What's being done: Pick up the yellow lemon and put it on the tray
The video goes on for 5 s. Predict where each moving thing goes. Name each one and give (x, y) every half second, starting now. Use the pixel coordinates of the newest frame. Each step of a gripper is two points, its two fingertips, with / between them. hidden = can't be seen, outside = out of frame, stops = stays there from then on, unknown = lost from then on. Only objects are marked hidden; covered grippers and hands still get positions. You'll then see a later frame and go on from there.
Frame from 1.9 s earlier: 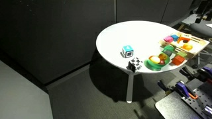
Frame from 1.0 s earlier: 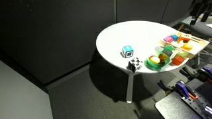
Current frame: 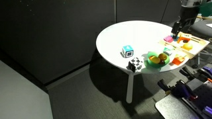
yellow lemon: (155, 59) (155, 59) (155, 59) (155, 59) (155, 59) (155, 60) (157, 59) (158, 56) (159, 53) (160, 49) (165, 42)
gripper: (185, 34)/(175, 39) (175, 39)/(166, 44) (172, 44)/(161, 48) (171, 49)/(160, 54) (167, 52)/(157, 58) (164, 55)/(155, 61) (162, 56)/(155, 62) (161, 57)/(156, 60) (162, 55)/(156, 59) (164, 49)/(158, 52) (170, 41)/(162, 43)

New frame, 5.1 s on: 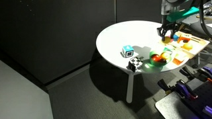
yellow lemon: (167, 40) (171, 36) (175, 31) (179, 29) (180, 32) (180, 34) (179, 37) (177, 41) (177, 43) (179, 43) (180, 44)
gripper: (172, 39)/(164, 41) (177, 33)/(169, 35) (181, 30)/(173, 30) (184, 29)/(176, 29) (185, 32)/(177, 32) (184, 35)/(177, 35) (184, 37)/(176, 37) (184, 38)/(176, 38) (185, 36)/(173, 37) (181, 33)/(169, 34) (181, 30)/(169, 32)

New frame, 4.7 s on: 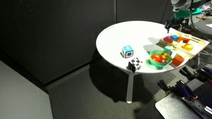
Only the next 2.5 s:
gripper: (181, 31)/(168, 33) (182, 29)/(170, 32) (187, 30)/(174, 33) (189, 30)/(176, 34) (191, 29)/(179, 33) (194, 25)/(182, 30)

